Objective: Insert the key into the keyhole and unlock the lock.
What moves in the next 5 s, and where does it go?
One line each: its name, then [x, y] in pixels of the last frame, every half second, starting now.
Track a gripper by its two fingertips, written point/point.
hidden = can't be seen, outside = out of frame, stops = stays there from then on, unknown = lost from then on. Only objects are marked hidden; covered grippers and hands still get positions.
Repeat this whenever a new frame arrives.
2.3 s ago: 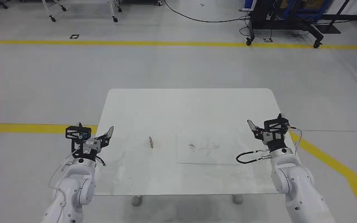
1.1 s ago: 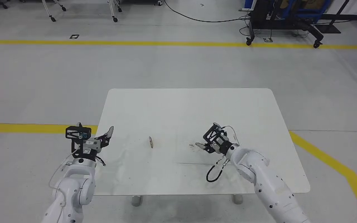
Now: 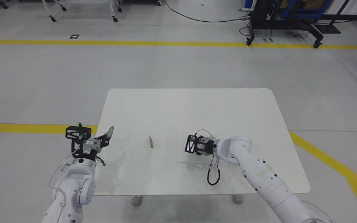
small silver key: hidden hidden hidden [195, 127] [181, 125] [179, 122] stops
robot's left gripper: [81, 124]/[116, 128] [81, 124]/[116, 128] [81, 124]/[116, 128] [127, 109]/[149, 123] [166, 107]/[165, 119] [174, 116]/[173, 124] [179, 119]/[179, 121] [179, 120]/[180, 122] [178, 120]/[178, 121] stops
robot's right gripper: [189, 144]/[189, 144] [190, 133]/[190, 133] [200, 127]/[200, 127] [197, 124]/[197, 124] [185, 120]/[185, 120] [181, 118]/[181, 117] [181, 117]/[181, 117] [181, 118]/[181, 118] [181, 118]/[181, 117] [180, 122]/[180, 122] [178, 123]/[178, 123]

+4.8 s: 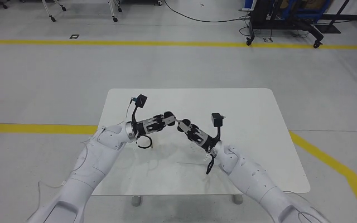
small silver key: [177, 120] [178, 121] [177, 121] [177, 121] [177, 123] [177, 124] [188, 121] [206, 115] stops
robot's left gripper: [176, 118]/[176, 118] [175, 115]/[175, 123] [176, 117]/[176, 120] [176, 117]/[176, 117] [177, 121]/[177, 121] [177, 122]/[177, 122] [175, 118]/[175, 121] [146, 107]/[159, 126] [135, 133]/[158, 152] [138, 133]/[160, 147] [149, 136]/[155, 140]
robot's right gripper: [179, 123]/[179, 123] [178, 123]/[178, 123] [177, 123]/[177, 123] [178, 126]/[178, 121] [181, 131]/[182, 120] [177, 125]/[177, 124] [182, 124]/[182, 124] [209, 117]/[209, 117] stops

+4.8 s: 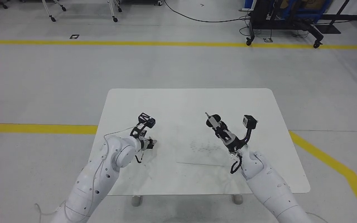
small silver key: [208, 115] [208, 115] [208, 115] [208, 115] [208, 115] [208, 115] [207, 111] [194, 103] [184, 102] [181, 104] [182, 106]
brass padlock: [151, 142] hidden hidden [154, 146] [156, 142] [162, 126] [167, 116] [170, 117] [169, 119] [166, 121] [164, 121]
robot's left gripper: [144, 135]/[158, 143] [153, 139]/[154, 140] [154, 141]/[158, 143] [151, 142]/[158, 147] [156, 144]/[157, 144] [158, 133]/[159, 133] [164, 118]/[164, 118] [168, 115]/[168, 115] [171, 119]/[171, 119] [169, 117]/[169, 117] [169, 116]/[169, 116]
robot's right gripper: [209, 117]/[209, 117] [209, 117]/[209, 117] [209, 117]/[209, 117] [209, 117]/[209, 117] [209, 117]/[209, 117] [209, 117]/[209, 117] [209, 117]/[209, 117] [195, 103]/[195, 103] [182, 103]/[182, 103] [177, 109]/[177, 109] [180, 107]/[180, 107]

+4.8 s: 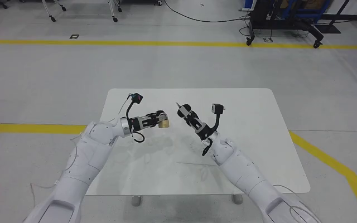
small silver key: [178, 105] [188, 108] [189, 111] [184, 115] [179, 118] [177, 119] [176, 118] [175, 116] stops
brass padlock: [163, 122] [164, 118] [166, 116] [169, 115] [172, 114] [173, 113] [172, 112] stops
robot's left gripper: [167, 116]/[167, 116] [170, 115]/[170, 115] [170, 115]/[170, 114] [175, 109]/[175, 109] [175, 109]/[175, 109] [176, 109]/[176, 109] [176, 110]/[176, 110] [175, 109]/[175, 108] stops
robot's right gripper: [180, 106]/[180, 106] [190, 108]/[190, 108] [188, 113]/[188, 113] [185, 126]/[185, 126] [179, 123]/[179, 123] [179, 120]/[179, 120] [177, 120]/[177, 120] [177, 116]/[178, 118] [180, 111]/[182, 123] [183, 109]/[178, 113] [175, 114]/[175, 114]

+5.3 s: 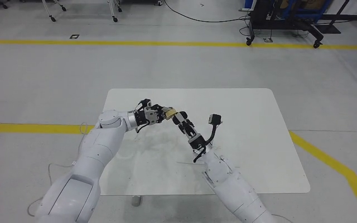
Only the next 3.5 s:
small silver key: [174, 115] [174, 114] [174, 115] [174, 116] [173, 116] [173, 116] [171, 118] [181, 134]
brass padlock: [170, 112] [170, 110] [171, 110] [172, 110] [171, 110] [172, 110] [170, 111] [180, 127]
robot's left gripper: [174, 110]/[174, 109] [173, 107]/[173, 107] [174, 105]/[174, 104] [175, 106]/[175, 106] [176, 106]/[176, 106] [174, 105]/[174, 104] [173, 103]/[173, 103] [184, 117]/[184, 117]
robot's right gripper: [176, 112]/[176, 112] [177, 112]/[177, 112] [180, 116]/[177, 120] [175, 116]/[173, 118] [174, 116]/[174, 116] [174, 116]/[174, 116] [179, 112]/[172, 119] [237, 104]/[224, 109]

